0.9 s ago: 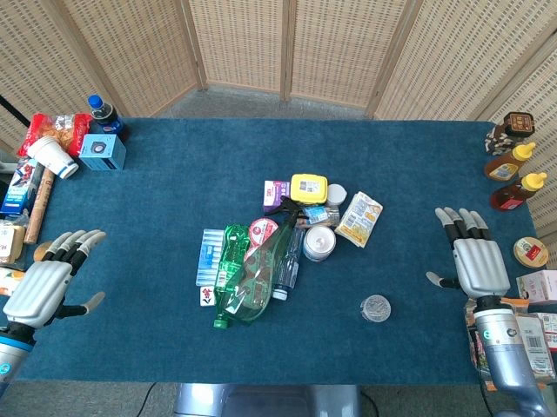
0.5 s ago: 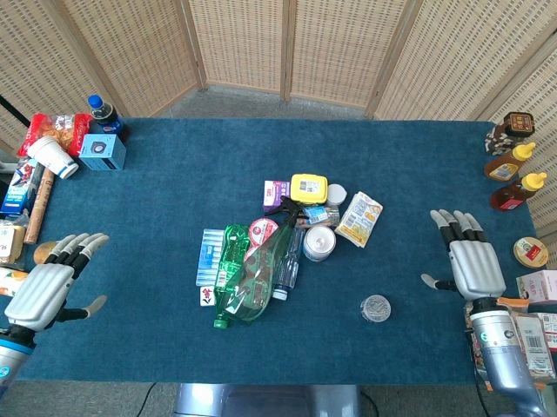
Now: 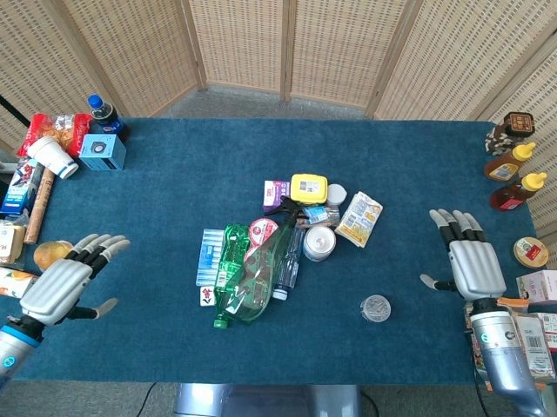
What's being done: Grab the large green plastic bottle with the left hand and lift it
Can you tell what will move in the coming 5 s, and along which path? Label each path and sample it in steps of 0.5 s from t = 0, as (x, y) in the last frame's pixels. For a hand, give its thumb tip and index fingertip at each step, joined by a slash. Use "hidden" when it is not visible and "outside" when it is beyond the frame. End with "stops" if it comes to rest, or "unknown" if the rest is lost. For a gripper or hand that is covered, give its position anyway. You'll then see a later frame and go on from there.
large green plastic spray bottle: (260, 268) (260, 268) (260, 268) (260, 268) (262, 269) (271, 271) (281, 273) (305, 271) (317, 264) (306, 246) (296, 221)
left hand: (117, 301)/(130, 242) (146, 290)/(167, 233) (183, 279)/(212, 226) (222, 270)/(258, 220) (239, 268)/(276, 222) (254, 270)/(292, 227) (267, 266)/(307, 227) (272, 255)/(299, 227) (265, 242)/(283, 219) (247, 224)/(258, 202) (218, 206)/(223, 186)
right hand: (420, 276)/(431, 210) (424, 276)/(435, 210) (432, 277)/(446, 211) (445, 279)/(464, 212) (453, 280)/(473, 214) (456, 280)/(478, 213) (461, 281)/(486, 214) (464, 282)/(490, 214) (464, 280)/(491, 212) (460, 278)/(488, 210) (453, 279)/(480, 211)

